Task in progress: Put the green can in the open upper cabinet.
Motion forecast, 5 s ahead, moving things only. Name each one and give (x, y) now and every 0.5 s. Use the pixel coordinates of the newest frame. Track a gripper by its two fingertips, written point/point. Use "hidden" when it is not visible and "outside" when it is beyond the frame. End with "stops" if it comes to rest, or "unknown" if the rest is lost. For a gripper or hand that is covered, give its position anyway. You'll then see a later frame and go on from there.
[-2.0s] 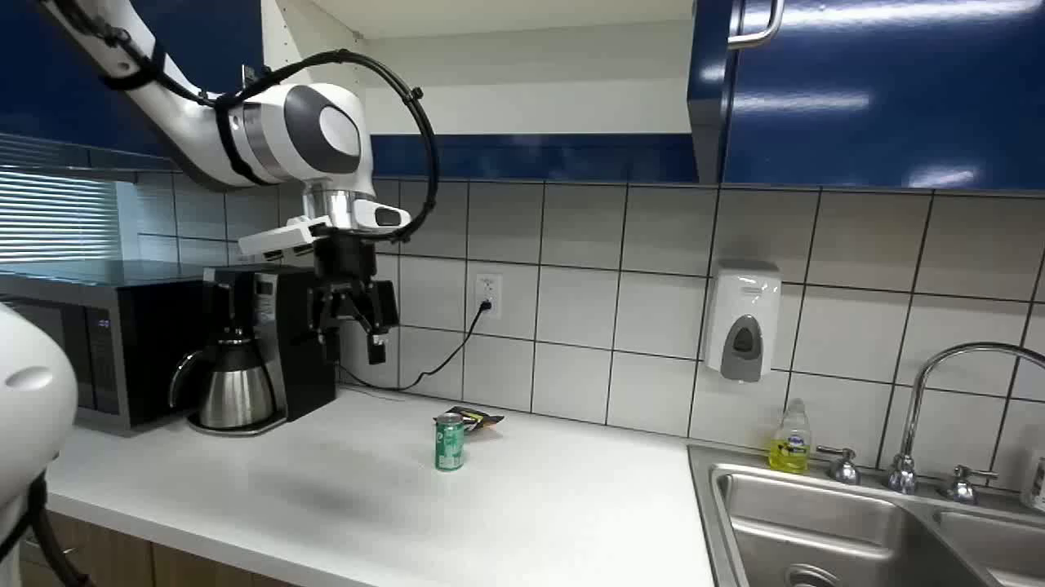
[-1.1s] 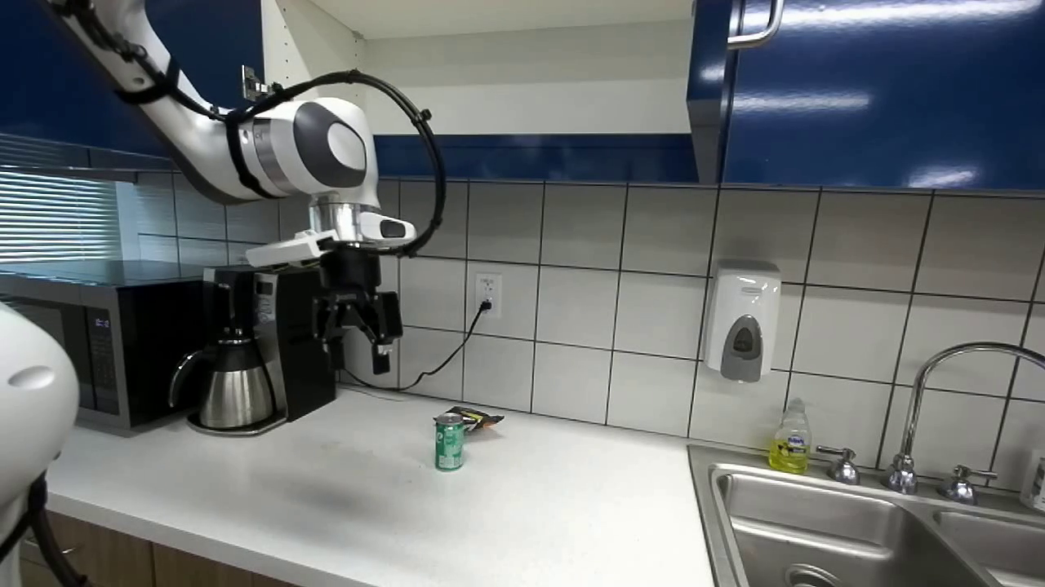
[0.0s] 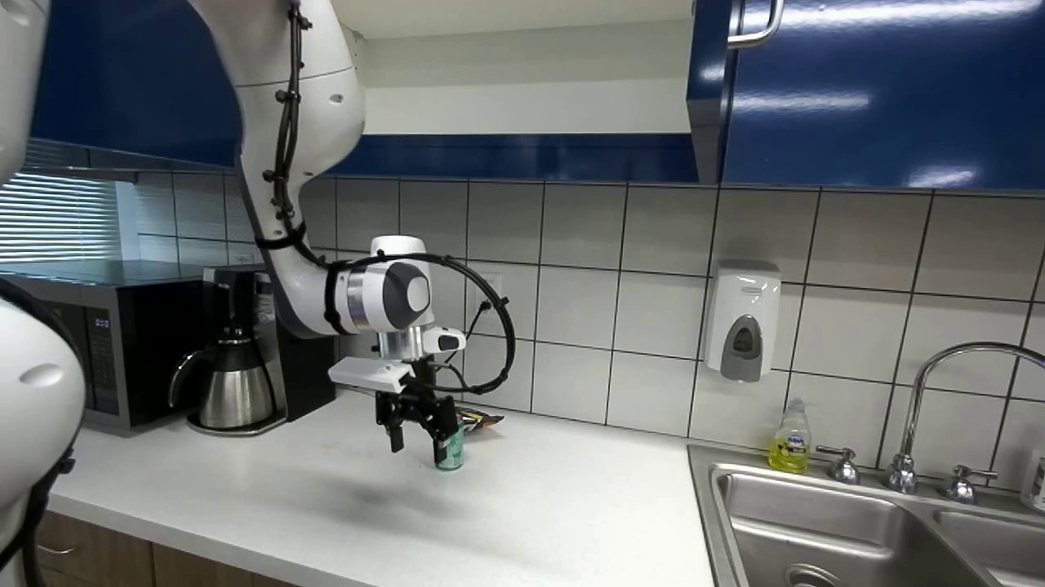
green soda can: (449, 442) (449, 442) (449, 442) (449, 442) (449, 442) (449, 442) (449, 442) (450, 441) (451, 440) (446, 429) (440, 415)
gripper: (440, 459)/(398, 451) (453, 472)/(412, 464) (455, 465)/(417, 458) (458, 460)/(422, 452) (461, 454)/(426, 446) (465, 450)/(431, 443) (465, 447)/(436, 441) (462, 447)/(440, 442) (462, 446)/(440, 441) (457, 439)/(435, 435) (451, 419)/(429, 416)

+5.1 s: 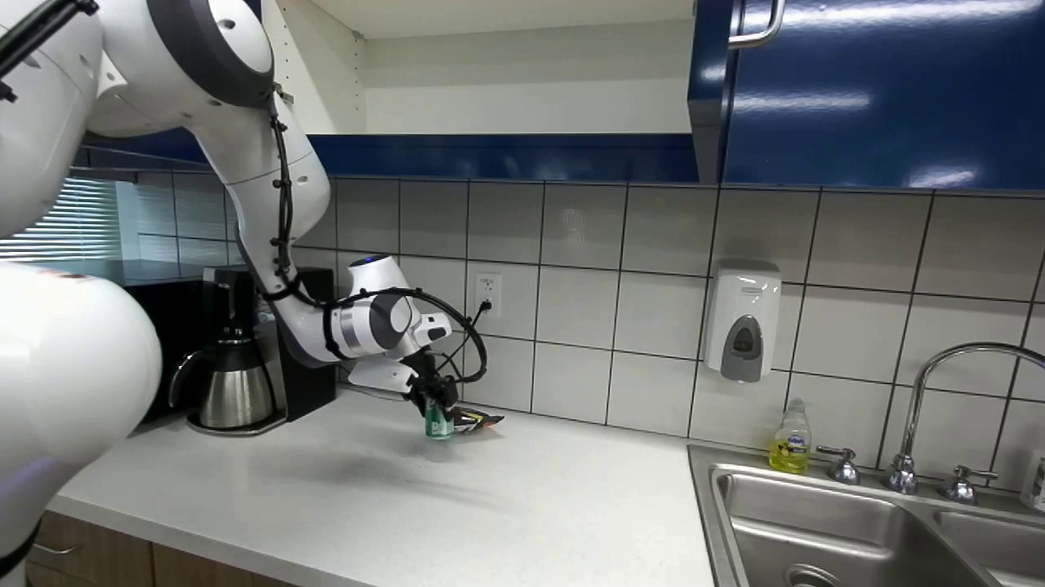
green soda can: (439, 413) (429, 390) (418, 370) (403, 342) (386, 313) (378, 280) (376, 243) (372, 207) (370, 168) (369, 133) (372, 111)
gripper: (450, 417)/(427, 414) (441, 396)/(417, 396) (431, 377)/(406, 376) (416, 346)/(390, 346) (397, 320)/(371, 319) (392, 285)/(366, 285) (389, 248)/(363, 249) (386, 213)/(360, 215) (385, 169)/(359, 172) (382, 130)/(357, 134) (387, 114)/(363, 119)

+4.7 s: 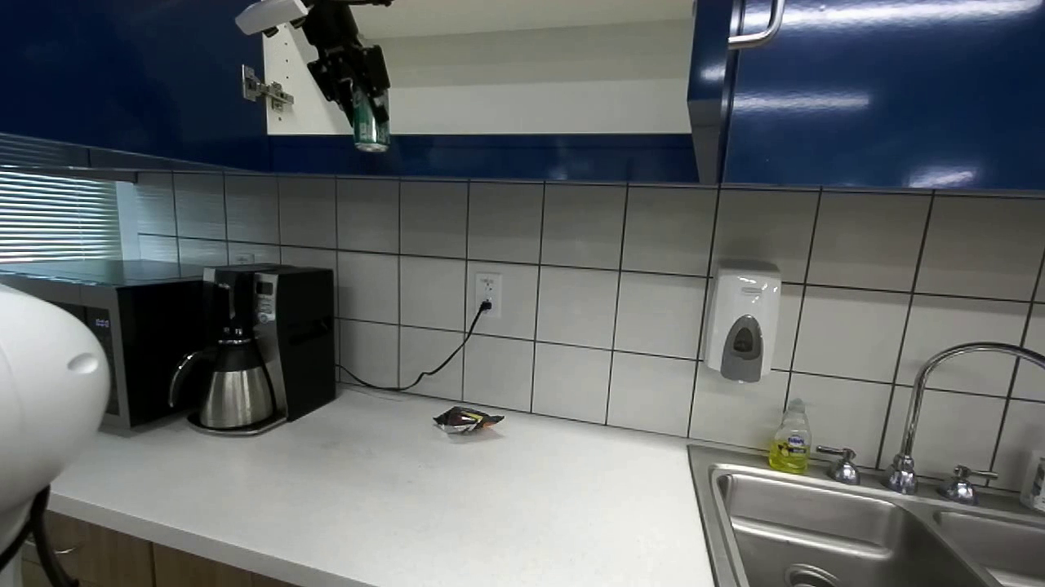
green soda can: (369, 119) (374, 104) (383, 94) (393, 95) (402, 104) (411, 107) stops
gripper: (384, 121)/(359, 126) (389, 107)/(365, 112) (395, 92)/(371, 97) (408, 97)/(385, 101) (416, 107)/(394, 111) (422, 114)/(401, 118) (426, 107)/(394, 112) (424, 103)/(391, 108) (415, 106)/(382, 111) (407, 102)/(372, 110) (394, 121)/(355, 129)

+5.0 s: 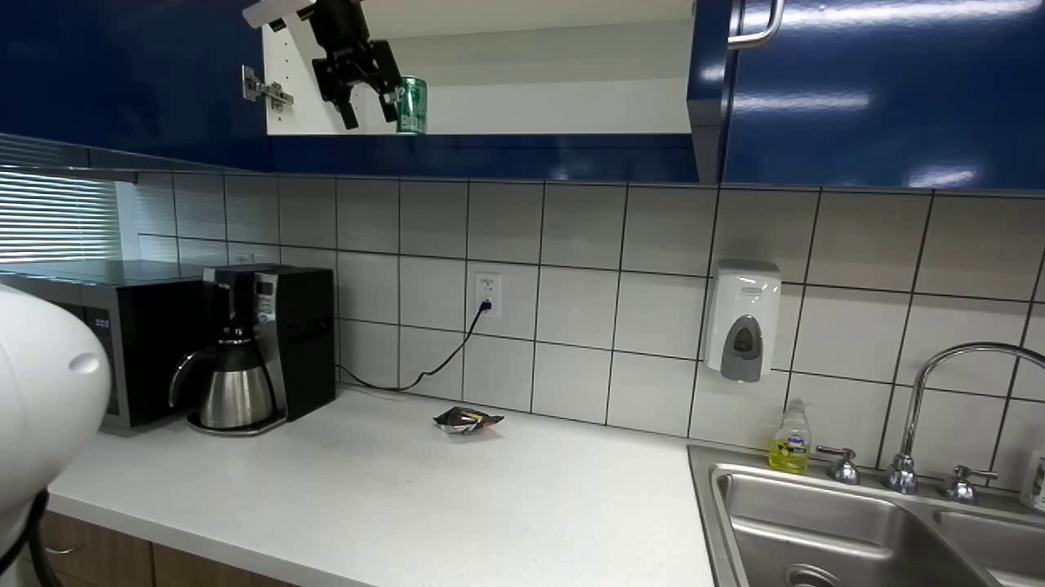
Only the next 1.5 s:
gripper: (394, 121)/(355, 129) (382, 196)/(339, 200) (379, 274)/(335, 276) (379, 296)/(334, 297)

